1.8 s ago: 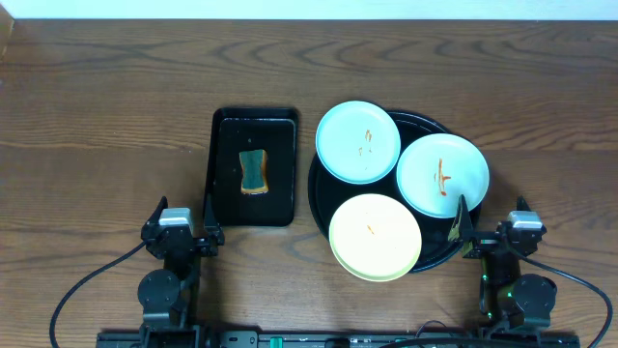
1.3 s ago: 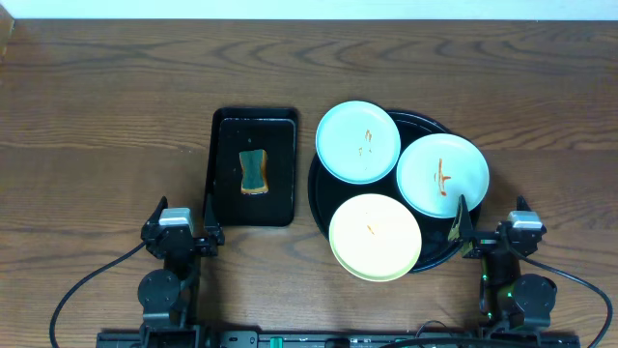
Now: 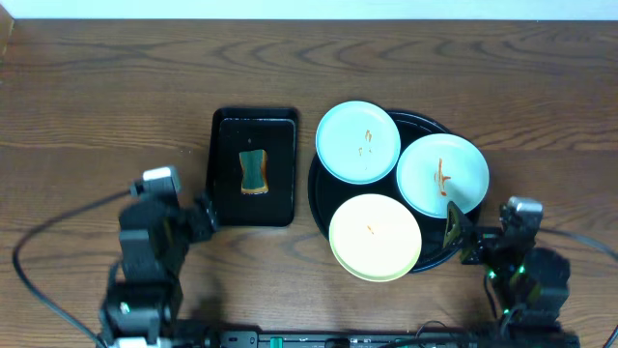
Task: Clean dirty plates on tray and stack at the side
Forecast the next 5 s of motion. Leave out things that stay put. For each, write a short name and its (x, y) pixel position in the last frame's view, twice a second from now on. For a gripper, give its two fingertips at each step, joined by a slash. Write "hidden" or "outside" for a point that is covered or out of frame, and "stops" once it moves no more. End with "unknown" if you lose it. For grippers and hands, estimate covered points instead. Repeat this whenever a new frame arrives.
green and yellow sponge: (254, 172) (254, 172) (254, 172) (254, 172) (253, 172) (247, 165) (245, 163) (247, 163) (248, 159) stops
robot's left gripper: (172, 182)/(213, 178) (187, 168)/(226, 163) (209, 144)/(246, 140) (238, 144)/(272, 145) (261, 157)/(266, 157) (246, 140)/(275, 142) (244, 141)/(274, 142) (258, 150)/(259, 150) (257, 142)/(259, 142) stops
robot's right gripper: (451, 203)/(499, 206) (438, 209)/(482, 218) (418, 215)/(452, 221) (408, 217)/(441, 219) (409, 215)/(442, 218) (409, 215)/(442, 218) (409, 215)/(442, 218) (409, 215)/(442, 218) (413, 217)/(442, 220) (415, 229)/(435, 231) (415, 236)/(425, 238)

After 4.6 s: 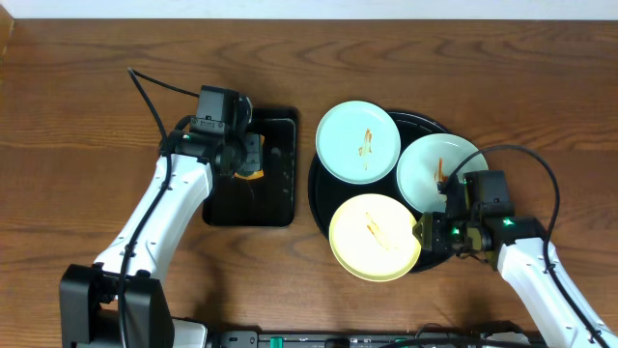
green and yellow sponge: (250, 157) (250, 157) (250, 156) (245, 127) (235, 103) (235, 105) (267, 166) (289, 181) (291, 174) (289, 162) (283, 136)
yellow plate: (375, 237) (375, 237) (375, 232) (376, 229) stops
robot's left gripper: (259, 140)/(261, 140) (259, 140)/(261, 140) (259, 140)/(261, 140) (256, 107)/(258, 108) (242, 81)/(244, 81) (244, 92)/(246, 92) (278, 151)/(279, 151) (303, 167)/(305, 167) (308, 166)/(309, 167) (301, 143)/(302, 143) (294, 121)/(296, 121)
robot's right gripper: (415, 231)/(433, 233) (415, 236)/(423, 238) (415, 238)/(415, 238) (415, 233)/(415, 233) stops

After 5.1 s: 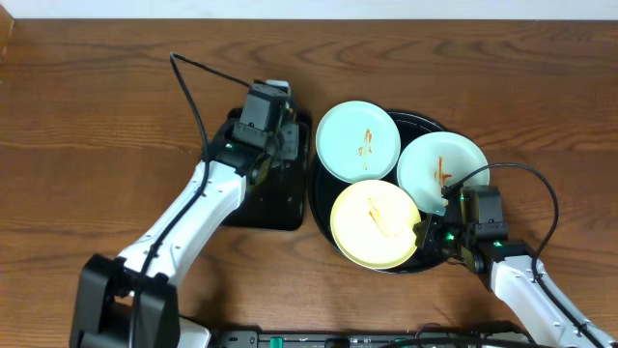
green and yellow sponge: (282, 130) (275, 116) (275, 117) (266, 189) (286, 178) (353, 189) (382, 203) (369, 204) (357, 199) (322, 182) (258, 158)
yellow plate: (376, 224) (376, 224) (376, 224) (376, 224) (376, 225) (376, 225) (375, 225) (375, 225) (375, 226) (375, 218) (376, 199)
robot's left gripper: (292, 112)/(294, 112) (285, 98)/(287, 99) (285, 101)/(287, 101) (279, 175)/(280, 175) (288, 177)/(289, 178) (373, 170)/(375, 170) (421, 231)/(422, 231) (402, 223)/(403, 223) (370, 194)/(372, 194) (333, 171)/(335, 171) (262, 141)/(264, 141)
robot's right gripper: (416, 228)/(416, 228) (416, 228)/(416, 228) (416, 228)/(416, 228) (416, 229)/(416, 229) (416, 229)/(416, 229) (416, 229)/(416, 229) (416, 230)/(416, 230) (416, 230)/(416, 230) (416, 230)/(416, 230) (416, 230)/(416, 230) (422, 192)/(422, 192)

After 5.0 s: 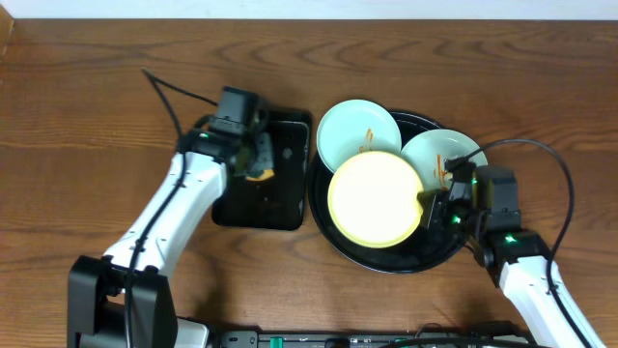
green and yellow sponge: (259, 159) (253, 157) (246, 156) (242, 156) (242, 156) (242, 156) (242, 156) (242, 156) (258, 150) (279, 142) (299, 135)
yellow plate: (376, 199) (378, 194) (380, 190) (396, 179) (438, 155) (471, 148) (495, 156) (519, 163) (525, 165) stops
light blue plate: (359, 141) (359, 141) (359, 141) (359, 141) (359, 141) (359, 141) (359, 141) (359, 141) (359, 141) (359, 141) (350, 160)
robot's left gripper: (266, 142)/(267, 142) (247, 137)/(249, 137) (247, 137)/(249, 137) (247, 137)/(249, 137) (247, 137)/(249, 137) (247, 137)/(249, 137) (247, 137)/(249, 137) (247, 137)/(249, 137) (256, 132)/(258, 131) (285, 127)/(287, 127) (310, 120)/(312, 120)
robot's right gripper: (420, 195)/(420, 195) (444, 177)/(444, 177) (422, 171)/(422, 171) (421, 166)/(421, 166) (452, 157)/(452, 157) (558, 167)/(558, 167) (583, 190)/(583, 190) (528, 143)/(543, 153) (425, 104)/(448, 97) (391, 128)/(407, 122) (383, 144)/(383, 144)

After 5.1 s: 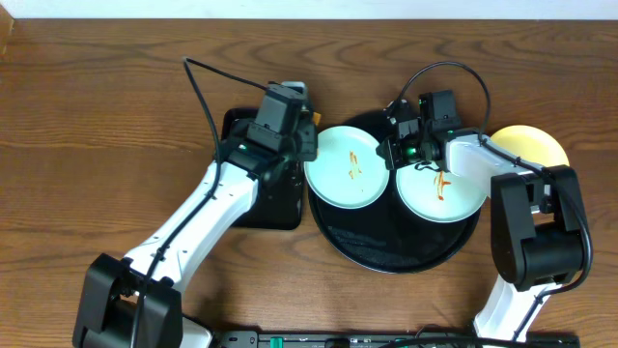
green and yellow sponge: (304, 132) (349, 161) (342, 160) (341, 159) (357, 156) (356, 165) (320, 161) (276, 154) (244, 147) stops
light blue plate: (347, 167) (340, 174) (339, 175) (339, 175) (339, 175) (338, 176) (344, 167) (351, 156) (374, 154) (375, 157) (391, 147)
robot's left gripper: (318, 120)/(320, 120) (365, 156)/(367, 157) (376, 172)/(377, 172) (352, 144)/(353, 144) (371, 147)/(373, 148) (369, 158)/(371, 158) (341, 150)/(343, 150) (282, 138)/(283, 137) (250, 130)/(252, 129) stops
robot's right gripper: (378, 150)/(378, 150) (370, 158)/(370, 158) (370, 159)/(370, 159) (370, 161)/(370, 161) (370, 162)/(370, 162) (371, 162)/(371, 162) (370, 162)/(370, 162) (391, 136)/(391, 136) (413, 131)/(413, 131) (405, 130)/(405, 130) (409, 124)/(409, 124)

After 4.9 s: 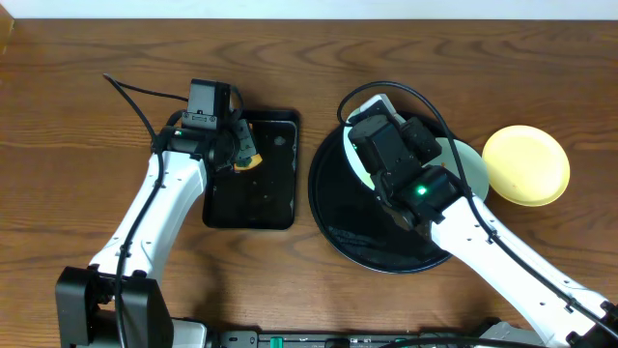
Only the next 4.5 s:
light blue plate: (378, 153) (442, 123) (515, 130) (527, 148) (526, 163) stops
light blue plate with red streak: (442, 180) (442, 180) (442, 180) (440, 181) (439, 181) (435, 181) (432, 182) (427, 183) (414, 185) (385, 195)
robot's right gripper: (410, 125)/(410, 125) (476, 115)/(476, 115) (568, 147)/(568, 147) (555, 163)/(561, 169) (496, 173)/(515, 186) (471, 201)/(478, 204) (450, 201)/(451, 201) (440, 214)/(451, 219) (433, 222)/(442, 227) (422, 213)/(422, 213)

